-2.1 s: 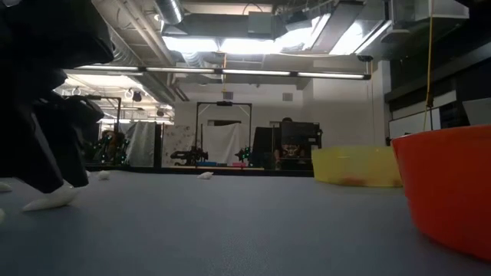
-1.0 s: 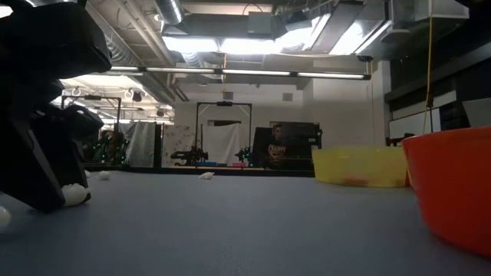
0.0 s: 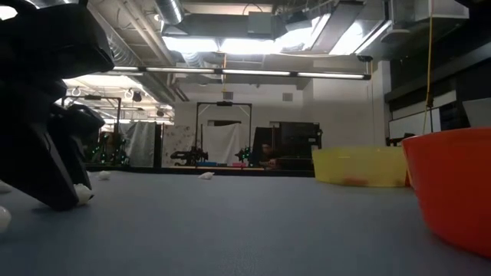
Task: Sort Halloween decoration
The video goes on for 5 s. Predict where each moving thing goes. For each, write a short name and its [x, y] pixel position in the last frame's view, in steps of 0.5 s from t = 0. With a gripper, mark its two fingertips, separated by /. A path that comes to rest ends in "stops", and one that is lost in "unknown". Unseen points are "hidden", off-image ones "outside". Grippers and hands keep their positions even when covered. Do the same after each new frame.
white ghost decoration: [69, 196] [71, 196] [59, 199] hidden hidden hidden hidden hidden hidden [2, 194] [2, 195]
robot's left gripper: [82, 213]/[68, 216] [83, 209]/[69, 211] [81, 200]/[67, 201] [44, 213]/[21, 213] [49, 207]/[26, 205] outside [35, 181]/outside [51, 145]/[30, 111] outside outside [16, 194]/outside

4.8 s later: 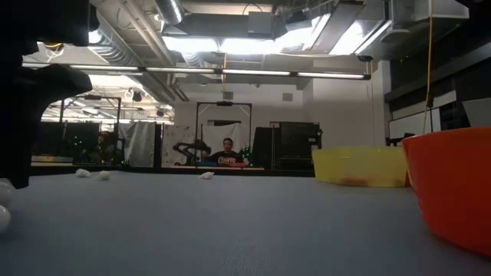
white ghost decoration: [2, 194] [2, 196] [11, 191] [64, 164] [118, 138] [192, 79] hidden hidden hidden hidden hidden
robot's left gripper: [17, 193]/outside outside outside outside [87, 154]/[79, 152] [278, 38]/[280, 28] outside outside outside outside [428, 27]/[450, 10]

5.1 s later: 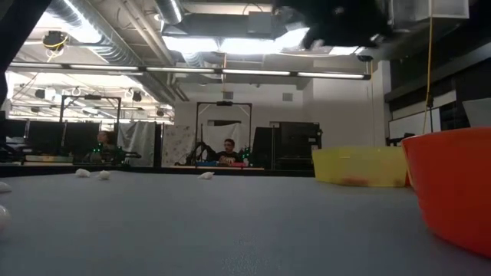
white ghost decoration: [206, 176] [206, 176] [206, 176] [206, 176] [205, 176] [204, 176] [203, 176] [225, 162] [248, 149] [262, 141] hidden
robot's left gripper: [388, 44]/[403, 32] [255, 114]/[258, 112] [218, 148]/[218, 148] [212, 170]/[210, 171] [210, 174]/[209, 176] [207, 180]/[206, 181] [203, 182]/[203, 183] [203, 183]/[202, 184] [224, 166]/[224, 166] [310, 118]/[312, 116] outside
robot's right gripper: outside outside outside [458, 6]/[424, 18] [455, 45]/[421, 54] [455, 48]/[422, 57] [455, 48]/[422, 57] [455, 49]/[422, 57] stops

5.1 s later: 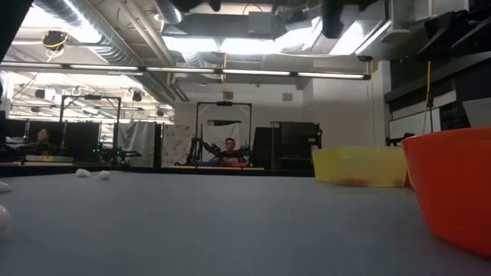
robot's left gripper: outside outside outside outside outside outside [14, 163]/outside [11, 188]/outside outside outside outside

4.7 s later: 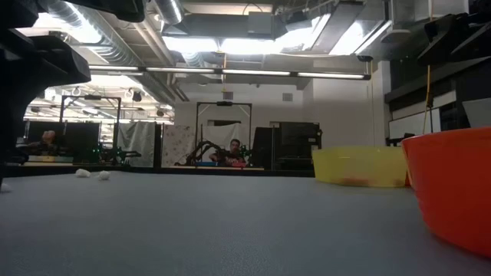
white ghost decoration: hidden hidden [207, 153] [375, 85] hidden hidden hidden hidden hidden hidden hidden
robot's left gripper: outside outside [144, 171]/[139, 173] [403, 79]/[416, 72] outside outside outside outside [330, 48]/[337, 36] [169, 92]/[172, 89] [98, 136]/[102, 139]
robot's right gripper: [455, 59]/[422, 64] [455, 59]/[422, 64] [455, 59]/[422, 64] [455, 59]/[422, 64] [455, 59]/[422, 64] [454, 50]/[421, 58] outside/[414, 9] outside/[410, 6] [393, 2]/[381, 22] [387, 36]/[380, 50] [389, 35]/[381, 49]

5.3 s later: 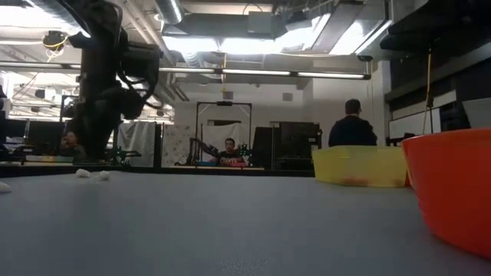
white ghost decoration: [104, 176] [104, 176] [104, 176] [101, 176] [101, 175] [102, 175] [116, 177] [149, 178] [149, 178] [149, 178] hidden
robot's left gripper: [91, 157]/[98, 157] [106, 160]/[118, 159] [103, 173]/[116, 172] [95, 180]/[107, 179] [99, 180]/[108, 179] [100, 180]/[107, 179] [116, 178]/[124, 175] [176, 146]/[181, 139] [175, 150]/[179, 146] [155, 165]/[162, 161] [148, 183]/[152, 184]
robot's right gripper: [389, 35]/[381, 49] [390, 39]/[382, 53] [392, 43]/[384, 57] stops

